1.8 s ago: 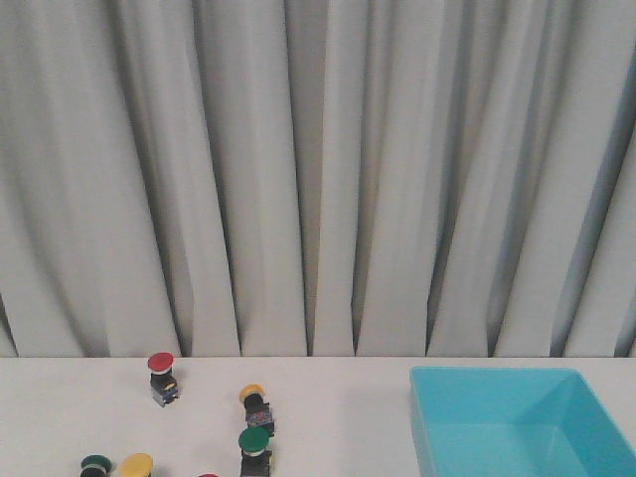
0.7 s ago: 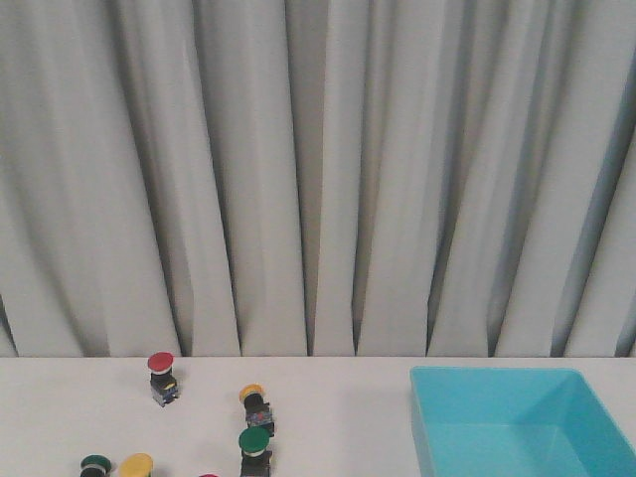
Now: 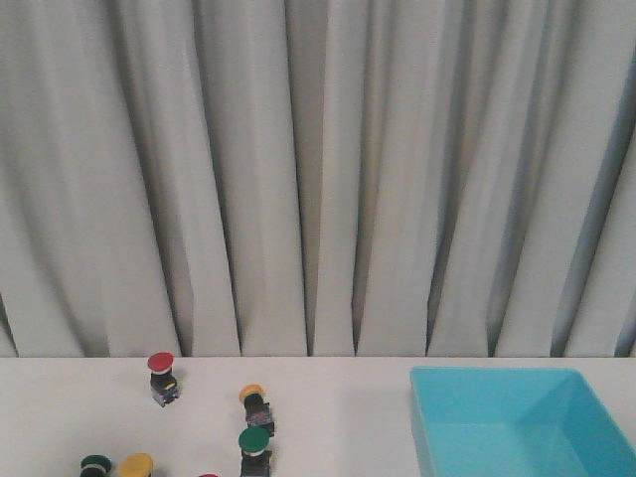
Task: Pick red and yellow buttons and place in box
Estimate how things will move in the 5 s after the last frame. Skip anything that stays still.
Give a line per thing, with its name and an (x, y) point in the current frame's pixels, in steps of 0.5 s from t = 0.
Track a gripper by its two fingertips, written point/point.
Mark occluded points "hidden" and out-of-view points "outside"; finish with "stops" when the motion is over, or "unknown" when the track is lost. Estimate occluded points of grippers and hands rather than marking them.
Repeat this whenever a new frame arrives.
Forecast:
red push button: (209, 475) (209, 475) (209, 475) (209, 475) (209, 475) (209, 475) hidden hidden hidden hidden (223, 436)
robot's left gripper: outside outside outside/(32, 285) (99, 360)/(155, 365) (167, 428)/(214, 440) (190, 461)/outside (189, 470)/outside outside outside outside (205, 426)/(230, 434)
robot's right gripper: outside (633, 274)/outside (527, 320)/(602, 315) (528, 323)/(592, 322) (536, 353)/(601, 351) (538, 356)/(602, 354) (538, 358)/(603, 355) (539, 360)/(604, 358) (539, 360)/(604, 358) (539, 361)/(604, 358) (515, 351)/(576, 333)

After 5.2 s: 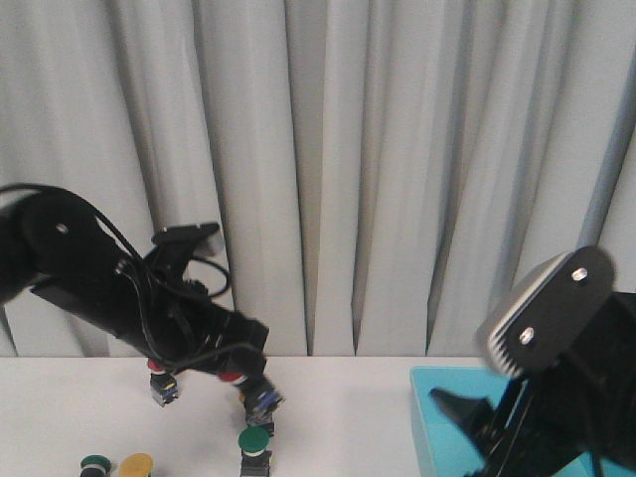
red push button: (253, 391) (349, 347) (352, 347) (347, 353) (344, 357) (347, 346) (346, 342) (407, 312) (540, 332) (529, 414) (494, 471)
robot's left gripper: (233, 370)/(258, 372) (319, 326)/(339, 316) (324, 322)/(343, 310) (322, 331)/(342, 320) (322, 338)/(342, 327) (323, 328)/(343, 315) (320, 298)/(345, 279) (295, 281)/(329, 271) (201, 257)/(239, 265) (163, 282)/(206, 291) (162, 285)/(205, 295)
robot's right gripper: (454, 387)/(503, 337) (405, 409)/(447, 344) (366, 437)/(398, 360) (345, 407)/(377, 331) (344, 386)/(372, 332) (343, 365)/(362, 332) (348, 367)/(365, 336) (377, 364)/(394, 335) (571, 338)/(599, 335) outside outside

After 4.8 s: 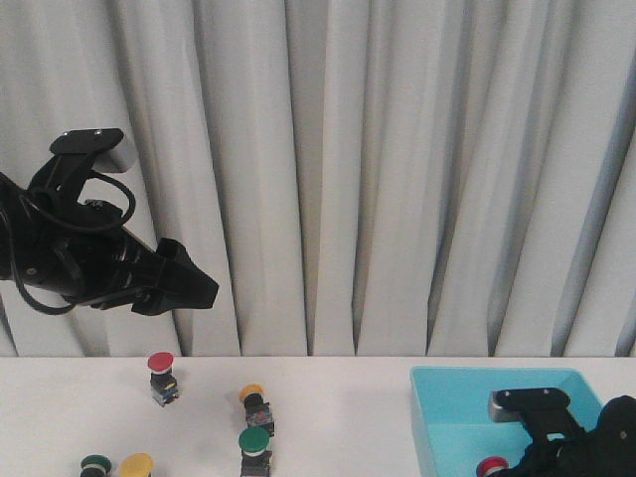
yellow push button: (136, 471) (136, 471) (136, 471) (136, 471) (136, 471) (136, 471) (136, 471) (136, 471) (134, 473) (160, 392) (265, 305)
robot's left gripper: (162, 284)/(205, 294) (162, 287)/(205, 297) (90, 316)/(143, 324) (85, 411)/(136, 423) (107, 465)/(154, 475) (117, 467)/outside (116, 464)/(162, 475) (118, 475)/outside (127, 473)/outside (144, 382)/(170, 385) (243, 288)/(267, 284)
robot's right gripper: outside outside (470, 391)/(514, 383) (484, 347)/(530, 338) (484, 353)/(531, 344) (484, 355)/(531, 345) (484, 355)/(531, 345) (484, 355)/(531, 345) (484, 355)/(531, 345) (444, 353)/(484, 323) (338, 354)/(370, 295)

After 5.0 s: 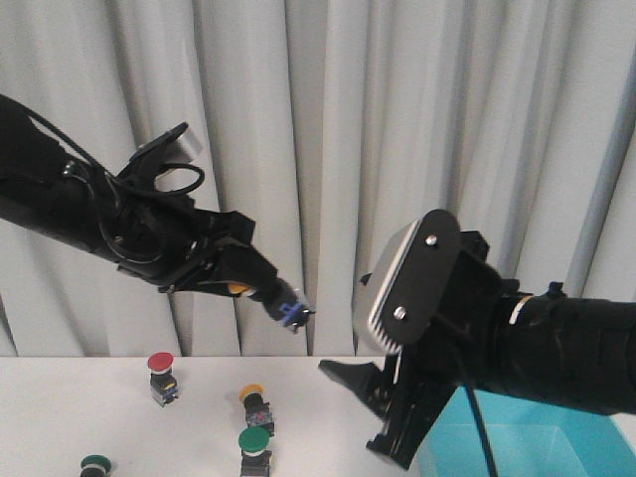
yellow push button: (272, 299) (297, 287) (321, 274) (329, 279) (337, 283) (341, 277) (340, 274) (351, 266) (516, 240) (549, 319) (526, 420)
robot's left gripper: (249, 286)/(272, 282) (303, 288)/(329, 281) (300, 266)/(326, 256) (314, 269)/(340, 257) (326, 277)/(353, 266) (326, 267)/(353, 255) (326, 254)/(367, 232) (317, 248)/(361, 232) (246, 211)/(293, 212) (97, 292)/(149, 314) (96, 336)/(146, 360)
robot's right gripper: (333, 357)/(364, 296) (320, 341)/(353, 278) (320, 336)/(354, 276) (321, 331)/(354, 276) (328, 318)/(348, 284) (329, 313)/(350, 280) (329, 315)/(349, 281) (339, 305)/(361, 273) (484, 284)/(511, 271) (526, 364)/(552, 359) (511, 466)/(535, 462)

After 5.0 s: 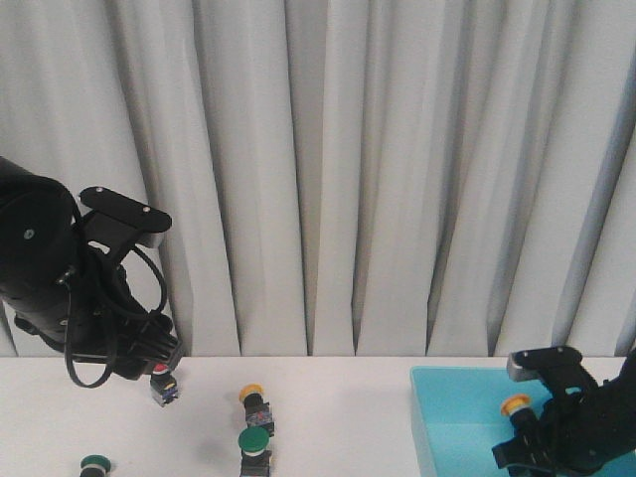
yellow push button: (525, 423) (517, 457) (509, 469) (504, 475) stops
robot's left gripper: (96, 336)/(146, 360) (85, 337)/(136, 361) (82, 341)/(133, 365) (111, 333)/(155, 352) (182, 328)/(187, 329) (174, 297)/(174, 297) (173, 298)/(173, 298) (107, 238)/(107, 238) outside outside outside
robot's right gripper: (511, 468)/(535, 464) outside (510, 475)/(546, 470) (570, 257)/(597, 252) outside stops

